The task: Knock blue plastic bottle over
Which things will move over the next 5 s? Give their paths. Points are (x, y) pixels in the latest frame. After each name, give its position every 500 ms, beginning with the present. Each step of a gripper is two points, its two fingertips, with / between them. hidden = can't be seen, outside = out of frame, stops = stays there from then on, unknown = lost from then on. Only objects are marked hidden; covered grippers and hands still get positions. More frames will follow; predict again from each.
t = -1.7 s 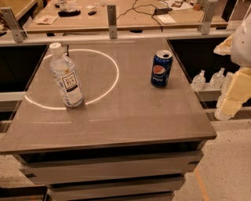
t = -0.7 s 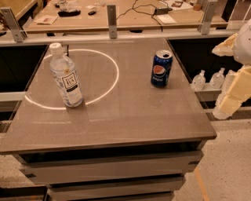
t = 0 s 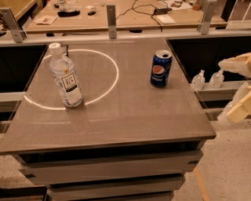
robot gripper: (221, 120)/(220, 64) (207, 124)/(214, 66) (186, 128)/(199, 65) (179, 127)/(194, 66) (151, 127)/(170, 68) (112, 126)/(135, 70) (93, 123)/(117, 72) (86, 118)/(110, 72) (84, 114)/(109, 70) (72, 109)/(100, 66) (60, 105)/(90, 64)

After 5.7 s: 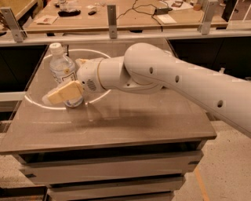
clear plastic bottle with white cap: (67, 77) (64, 78) (58, 80) (58, 78) (55, 72) (56, 67) (56, 63) (55, 62) (56, 64) (58, 66) (61, 67)
robot gripper: (45, 100)/(77, 62) (39, 99)/(67, 66) (38, 92)/(54, 71) (39, 87)/(52, 71) (39, 81)/(51, 65) (40, 78)/(52, 55) (42, 76)/(51, 49) (44, 75)/(50, 46) (47, 77)/(50, 48) (51, 78)/(51, 50) (57, 80)/(51, 52)

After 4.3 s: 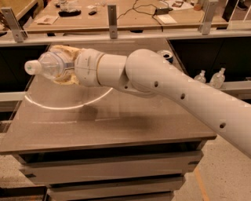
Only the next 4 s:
clear plastic bottle with white cap: (56, 66) (60, 67) (63, 68) (71, 73) (78, 85) (82, 95) (84, 99) (85, 101) (86, 102)
robot gripper: (50, 78)/(51, 49) (55, 79)/(51, 51) (60, 81)/(51, 54) (73, 88)/(58, 63) (82, 100)/(64, 77) (88, 108)/(68, 88) (91, 111)/(71, 93) (92, 113)/(72, 96) (93, 114)/(73, 97)

